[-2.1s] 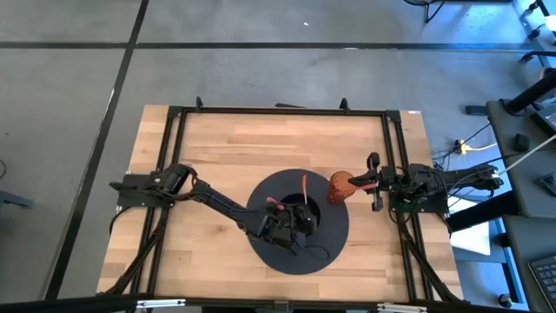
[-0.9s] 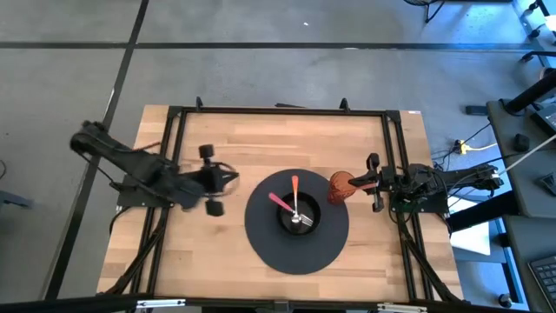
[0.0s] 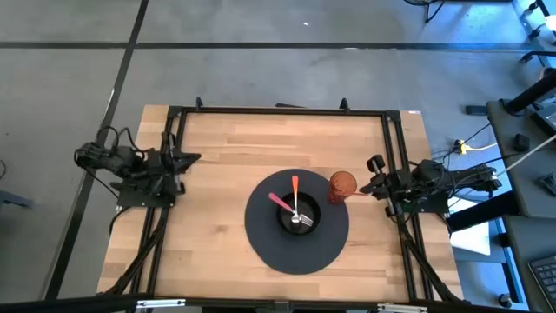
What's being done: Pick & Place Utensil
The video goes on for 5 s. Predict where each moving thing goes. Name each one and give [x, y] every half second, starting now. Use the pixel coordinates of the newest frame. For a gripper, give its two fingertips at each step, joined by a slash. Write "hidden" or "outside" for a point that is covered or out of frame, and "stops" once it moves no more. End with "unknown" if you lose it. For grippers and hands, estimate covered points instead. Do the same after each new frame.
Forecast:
robot's left gripper: [199, 156]/[199, 156] [202, 162]/[202, 162] [215, 173]/[215, 173] [218, 178]/[218, 178] [221, 176]/[221, 176] [221, 176]/[221, 176] [221, 170]/[221, 171] stops
robot's right gripper: [362, 190]/[361, 190] [358, 187]/[358, 186] [352, 184]/[352, 184] stops

